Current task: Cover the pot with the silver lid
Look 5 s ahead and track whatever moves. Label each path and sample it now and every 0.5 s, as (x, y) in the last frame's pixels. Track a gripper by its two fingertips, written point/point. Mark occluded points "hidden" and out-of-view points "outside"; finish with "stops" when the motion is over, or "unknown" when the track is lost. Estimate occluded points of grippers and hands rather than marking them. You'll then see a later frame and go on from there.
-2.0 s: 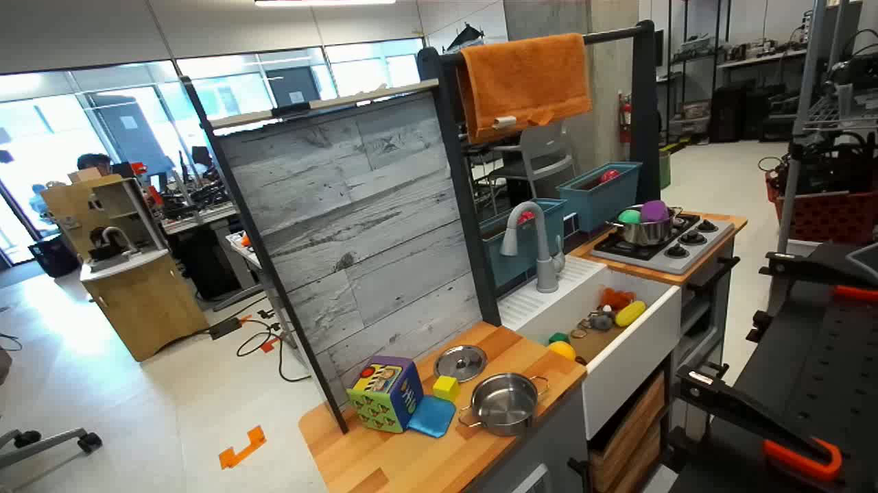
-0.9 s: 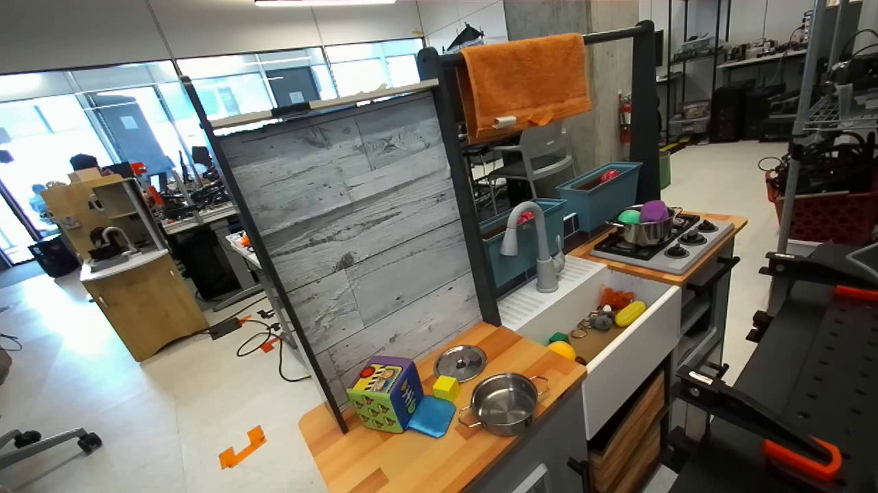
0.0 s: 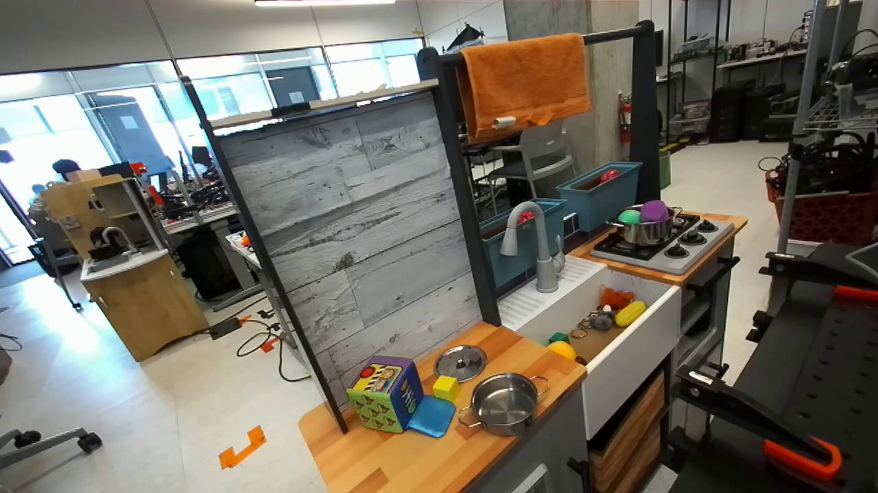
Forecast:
gripper: outside (762, 18)/outside (661, 124)/(597, 119) (509, 159)/(449, 159) (492, 195)/(441, 207) (499, 223)/(451, 238) (511, 258)/(465, 276) (515, 301)/(472, 322) (498, 316)/(460, 339) (479, 326)/(442, 348) (473, 337)/(436, 360)

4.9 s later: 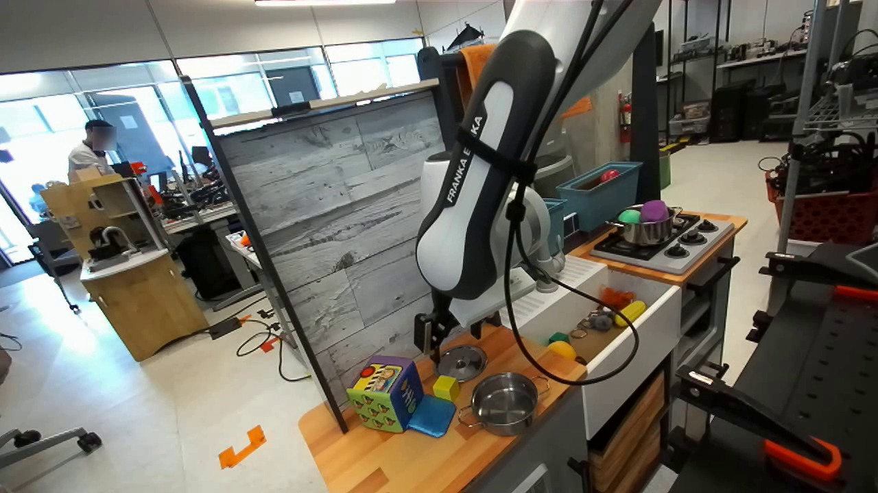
gripper: (473, 336)/(436, 359) (472, 338)/(436, 360) (467, 342)/(439, 359) (473, 341)/(436, 363) (471, 350)/(441, 366) (455, 355)/(447, 359) (451, 357)/(450, 357) (468, 353)/(445, 365) (495, 348)/(453, 370) stops

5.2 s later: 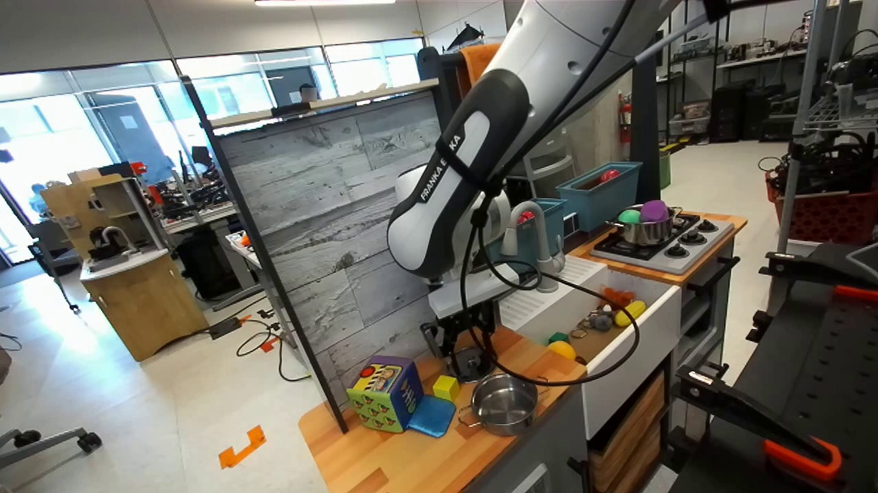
silver pot lid: (469, 364) (468, 359) (466, 353) (490, 334) (516, 322) (562, 353) (552, 363) (542, 370) (528, 382) (514, 392) (508, 395)
gripper: (489, 351)/(457, 368) (473, 355)/(463, 360) (470, 347)/(462, 351) (470, 316)/(461, 320) (525, 315)/(514, 319) (573, 345)/(564, 352) (550, 353)/(542, 361) (543, 359)/(536, 368) (530, 372)/(525, 381) (509, 381)/(506, 391) (501, 383)/(498, 394)

